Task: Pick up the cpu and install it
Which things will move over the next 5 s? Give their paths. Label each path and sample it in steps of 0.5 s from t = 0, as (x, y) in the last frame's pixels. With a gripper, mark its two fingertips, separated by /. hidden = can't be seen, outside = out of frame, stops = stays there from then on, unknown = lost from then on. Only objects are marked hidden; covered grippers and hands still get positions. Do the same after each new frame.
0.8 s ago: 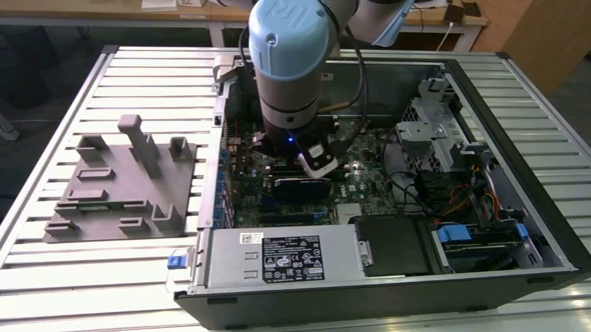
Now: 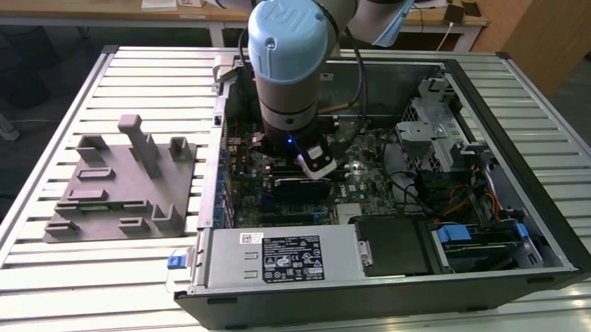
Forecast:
gripper: (290, 164)/(290, 164) (290, 165)/(290, 165) (290, 165)/(290, 165) (290, 165)/(290, 165) (290, 162)/(290, 162) (291, 158)/(290, 158) (291, 156)/(291, 156) (293, 158)/(293, 158) (302, 158)/(301, 158) (308, 157)/(308, 157) (311, 152)/(311, 152)

